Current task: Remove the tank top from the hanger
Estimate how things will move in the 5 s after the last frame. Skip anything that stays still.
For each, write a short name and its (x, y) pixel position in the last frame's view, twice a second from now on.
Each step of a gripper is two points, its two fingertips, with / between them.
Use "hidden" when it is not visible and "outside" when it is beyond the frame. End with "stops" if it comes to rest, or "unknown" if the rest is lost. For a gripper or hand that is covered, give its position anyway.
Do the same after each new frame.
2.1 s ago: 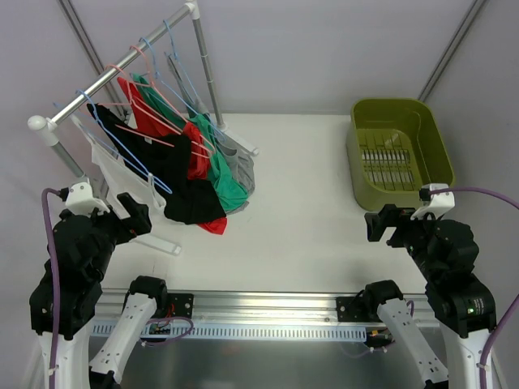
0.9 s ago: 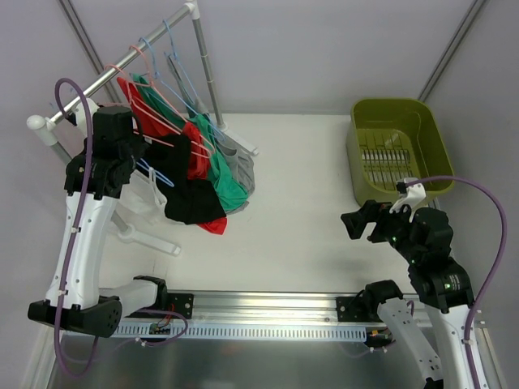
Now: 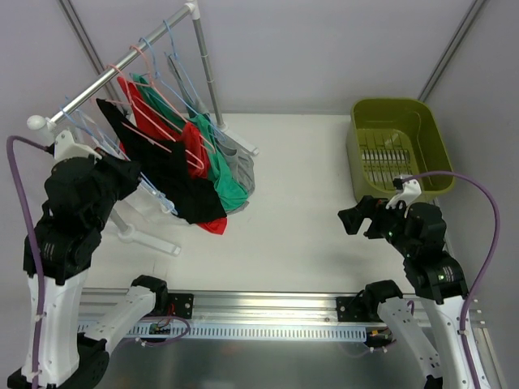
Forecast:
white tank top: (138, 186) (164, 206) (193, 214) (213, 207) (230, 210) (281, 231) (287, 234) (291, 229) (294, 224) (293, 221) (290, 231)
blue wire hanger: (115, 160) (162, 190) (205, 207) (236, 207) (271, 196) (286, 198) (290, 198) (288, 202) (290, 189) (298, 154) (292, 75)
robot's left gripper: (138, 162)/(139, 162) (174, 208)/(174, 208) (203, 235)/(203, 236) (236, 232)/(236, 232) (275, 221)/(275, 221) (290, 224)/(290, 224) (293, 223)/(294, 223) (292, 227)/(293, 227) (288, 233)/(288, 233) (298, 196)/(298, 196) (317, 121)/(318, 121)
robot's right gripper: (340, 212)/(366, 212) (332, 205)/(356, 203) (297, 208)/(307, 196) (275, 196)/(284, 183) (293, 185)/(304, 173) (316, 170)/(326, 163) (315, 169)/(322, 163) (324, 159)/(324, 159) (344, 133)/(344, 133) (342, 155)/(342, 155) (334, 176)/(338, 175)

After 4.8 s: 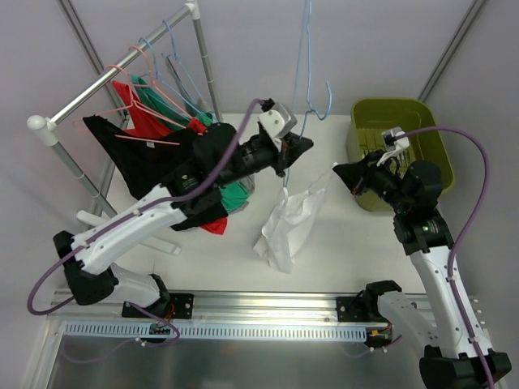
white tank top: (290, 226) (289, 237) (289, 237) (289, 237) (289, 237) (289, 237) (289, 237) (289, 237) (283, 238) (296, 190) (355, 134)
blue wire hanger: (306, 81) (276, 69) (211, 122) (160, 150) (131, 137) (118, 139) (106, 150) (103, 152) (105, 153) (88, 141) (94, 144)
robot's left gripper: (314, 142)/(314, 142) (301, 119)/(301, 119) (242, 159)/(242, 159) (194, 143)/(194, 143) (162, 127)/(162, 127) (146, 127)/(147, 127) (144, 142)/(146, 138) (141, 149)/(159, 128) (153, 166)/(177, 166) (196, 203)/(211, 221) (204, 223)/(218, 239)
robot's right gripper: (335, 166)/(335, 166) (323, 183)/(344, 180) (319, 183)/(341, 183) (320, 180)/(341, 180) (319, 180)/(339, 180) (318, 179)/(339, 179) (311, 183)/(331, 181) (282, 228)/(304, 218) (280, 249)/(295, 241) (296, 212)/(296, 212) (370, 115)/(370, 115)

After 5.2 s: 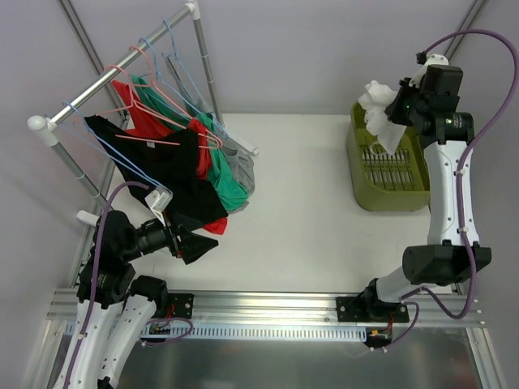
white tank top: (383, 115) (385, 159) stops
blue wire hanger: (101, 148) (104, 158) (100, 157) (102, 149) (100, 147) (98, 146) (107, 153) (101, 160) (96, 145) (92, 151) (97, 153)
black tank top: (164, 175) (164, 175) (164, 175) (164, 175) (163, 175) (162, 175) (165, 178) (176, 176) (194, 197) (216, 219) (234, 220)
pink wire hanger: (143, 122) (143, 122) (143, 122) (143, 122) (144, 120) (146, 118) (134, 116) (165, 142) (209, 184) (243, 217) (265, 215)
robot's left gripper: (204, 223)/(217, 239) (197, 212)/(210, 228) (168, 138)/(191, 131) (153, 116)/(172, 102) (154, 117)/(163, 108) (158, 118)/(159, 117) (153, 111)/(154, 110) (184, 141)/(184, 141) (221, 191)/(222, 191) (251, 238)/(252, 238) (272, 228)/(273, 228)
robot's right gripper: (390, 111)/(390, 111) (375, 134)/(402, 145) (352, 141)/(365, 155) (351, 143)/(364, 153) (350, 144)/(363, 154) (350, 145)/(363, 154) (348, 145)/(361, 154) (346, 146)/(359, 154) (302, 177)/(309, 167) (273, 187)/(282, 175) (281, 187)/(290, 178)

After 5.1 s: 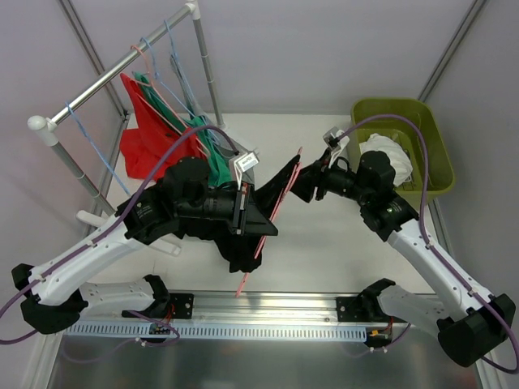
blue wire hanger: (99, 154) (99, 153) (98, 151) (92, 151) (89, 152) (90, 152) (93, 153) (97, 154) (100, 156) (102, 161) (100, 166)
black tank top: (239, 220) (243, 218) (245, 216) (246, 215) (253, 212) (266, 212) (274, 214) stops
pink wire hanger: (272, 215) (275, 215) (275, 215) (280, 211) (300, 138) (276, 72) (224, 99) (182, 130) (156, 131) (138, 133) (132, 137)
robot's left gripper: (278, 231)/(278, 231) (278, 227)/(278, 228) (277, 228)/(278, 228) (279, 231)/(279, 231) (293, 180)/(294, 180) (315, 75)/(315, 76) (209, 141)/(210, 141) (198, 126)/(198, 125) (153, 109)/(154, 108) (156, 126)/(156, 125) (148, 138)/(162, 115)
robot's right gripper: (283, 183)/(291, 175) (296, 170)/(296, 170) (312, 158)/(314, 157) (323, 151)/(323, 151) (329, 159)/(329, 159) (373, 142)/(373, 142) (297, 184)/(316, 183) (291, 181)/(312, 179) (293, 180)/(313, 177) (292, 181)/(313, 178) (273, 200)/(295, 192)

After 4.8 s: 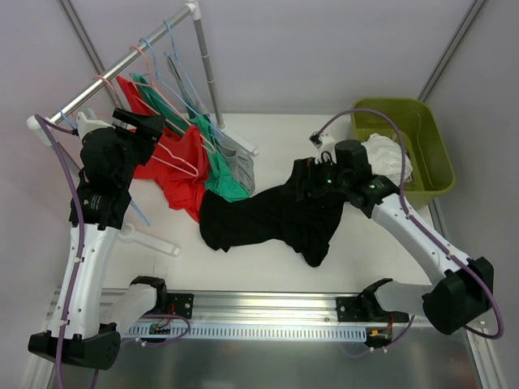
blue wire hanger: (104, 166) (93, 166) (95, 159) (93, 162) (99, 164) (93, 154) (89, 156) (95, 156) (98, 164) stops
black tank top: (276, 216) (272, 221) (279, 210) (306, 162) (407, 115) (396, 163) stops
pink wire hanger: (134, 136) (130, 139) (117, 135) (129, 144) (134, 130) (130, 134) (130, 141) (130, 142) (133, 130) (123, 123) (101, 128)
robot's left gripper: (152, 135)/(162, 116) (149, 147)/(166, 132) (155, 165)/(175, 168) (182, 207)/(201, 227) (193, 223)/(209, 240) (180, 206)/(195, 224) (169, 126)/(187, 115) (145, 124)/(168, 103) (160, 104)/(177, 89) (171, 108)/(177, 103) (173, 111)/(174, 110)
robot's right gripper: (280, 190)/(300, 184) (268, 218)/(291, 210) (284, 213)/(284, 213) (317, 141)/(317, 141) (440, 71)/(440, 71) (374, 129)/(399, 142) (349, 139)/(365, 151) (351, 147)/(369, 156) (348, 152)/(366, 161) stops

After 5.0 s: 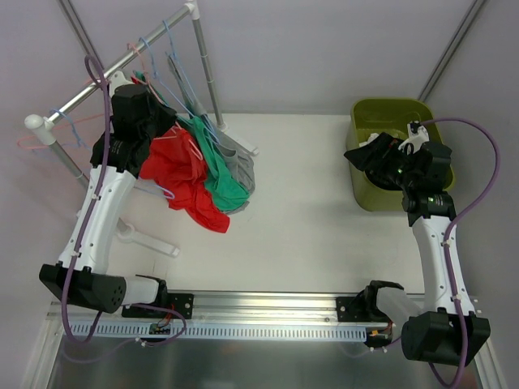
blue wire hanger: (96, 160) (83, 152) (88, 163) (87, 155) (92, 163) (88, 166) (88, 166) (88, 163) (90, 165) stops
pink wire hanger: (99, 128) (99, 134) (105, 146) (101, 147) (101, 151) (101, 155) (99, 157) (98, 154) (103, 156) stops
red tank top: (174, 162) (174, 160) (178, 162) (182, 172) (183, 183) (186, 190) (190, 207) (216, 211) (224, 221) stops
pink wire hanger: (161, 107) (162, 104) (173, 121) (196, 160) (215, 194) (240, 210) (289, 202) (309, 120) (259, 134) (201, 147) (166, 134)
robot's left gripper: (173, 111)/(174, 110) (177, 107)/(177, 107) (189, 129)/(189, 128) (208, 171)/(208, 171) (226, 209)/(226, 209) (249, 231)/(250, 231) (283, 243)/(283, 243) (317, 155)/(318, 156) (293, 145)/(294, 145) (221, 168)/(222, 168) (173, 124)/(173, 123)
robot's right gripper: (346, 153)/(364, 162) (346, 153)/(364, 162) (345, 154)/(363, 164) (343, 153)/(360, 162) (321, 160)/(336, 167) (304, 167)/(317, 168) (328, 161)/(346, 164) (331, 172)/(348, 172) (313, 198)/(323, 187) (303, 192)/(316, 186) (301, 190)/(315, 184)

